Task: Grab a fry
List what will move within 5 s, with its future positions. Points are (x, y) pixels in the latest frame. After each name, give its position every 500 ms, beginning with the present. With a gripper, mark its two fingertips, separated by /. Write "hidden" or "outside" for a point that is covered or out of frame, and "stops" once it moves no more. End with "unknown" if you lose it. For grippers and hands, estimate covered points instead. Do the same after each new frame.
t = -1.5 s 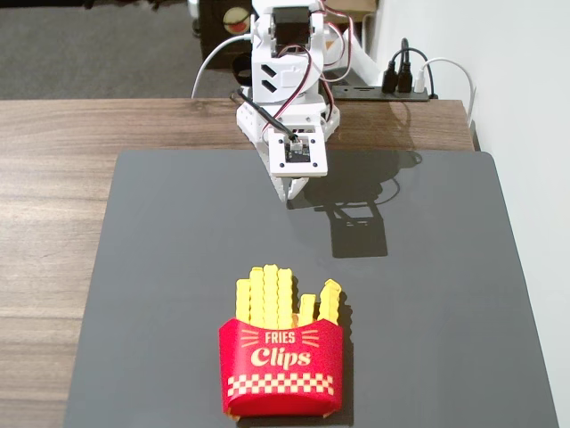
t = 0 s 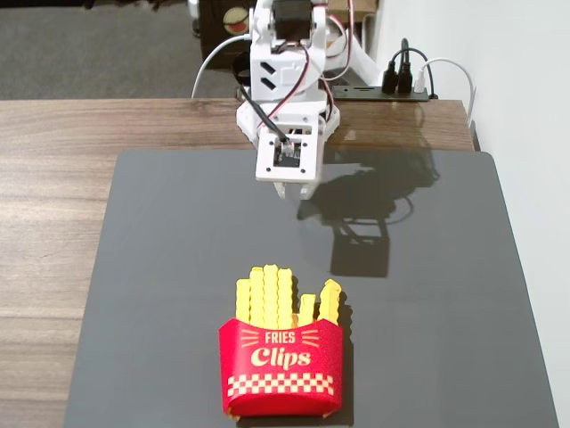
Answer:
yellow crinkle fry clip: (323, 335) (323, 335) (323, 335) (323, 335) (323, 335) (322, 336) (320, 336) (320, 334) (319, 321) (318, 306) (315, 279)
gripper: (286, 199)/(299, 200) (269, 206)/(319, 210) (277, 241)/(326, 244) (304, 269)/(346, 271) (308, 289)/(341, 290) (313, 296)/(338, 298) (320, 299)/(327, 299) (321, 295)/(329, 296) (320, 278)/(328, 278) (313, 260)/(320, 261) (306, 241)/(313, 241)

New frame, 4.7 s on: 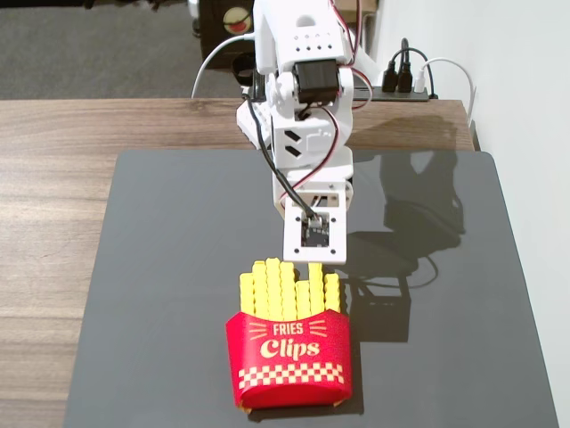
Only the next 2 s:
yellow crinkle fry clip: (318, 300) (313, 266) (304, 229) (282, 199) (290, 204)
gripper: (310, 256)/(317, 256) (303, 226)/(310, 226) (292, 191)/(300, 191) (275, 164)/(283, 165) (281, 168)/(289, 168)

